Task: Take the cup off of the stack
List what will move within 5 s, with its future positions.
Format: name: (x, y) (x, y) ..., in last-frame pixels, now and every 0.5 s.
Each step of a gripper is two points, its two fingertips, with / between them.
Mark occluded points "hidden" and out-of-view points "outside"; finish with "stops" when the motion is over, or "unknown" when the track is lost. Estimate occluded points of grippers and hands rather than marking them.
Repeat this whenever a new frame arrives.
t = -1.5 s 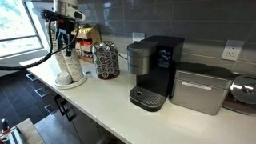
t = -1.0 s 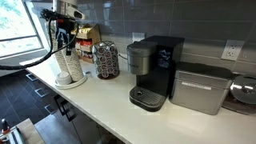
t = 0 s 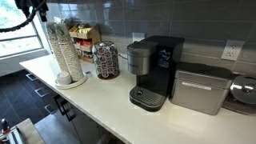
gripper: (45, 22)/(32, 21) (45, 20)/(31, 19) (46, 16)/(32, 15) (53, 17)/(40, 16) (59, 18)/(47, 17) (64, 19)/(52, 19) (66, 21)/(54, 21) (67, 24)/(56, 23) (67, 25)/(56, 24) (67, 25)/(56, 25) (66, 27)/(58, 26)

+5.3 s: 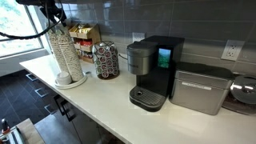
patterned paper cup: (63, 34) (62, 31) (62, 29) (59, 18) (60, 14) (66, 20) (72, 26) (75, 40) (76, 54) (81, 63) (91, 76)
gripper: (66, 26)/(58, 26) (65, 24)/(57, 23) (64, 21)/(56, 20) (61, 12)/(53, 11) outside outside (73, 3)/(66, 4) (78, 33)/(71, 32) (80, 47)/(72, 46) (84, 54)/(77, 52) (97, 70)/(90, 67)

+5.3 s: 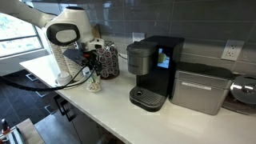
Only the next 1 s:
patterned paper cup: (93, 82) (95, 86) (94, 87)
gripper: (99, 75)/(92, 72) (100, 75)/(92, 70) (96, 55)/(86, 50)

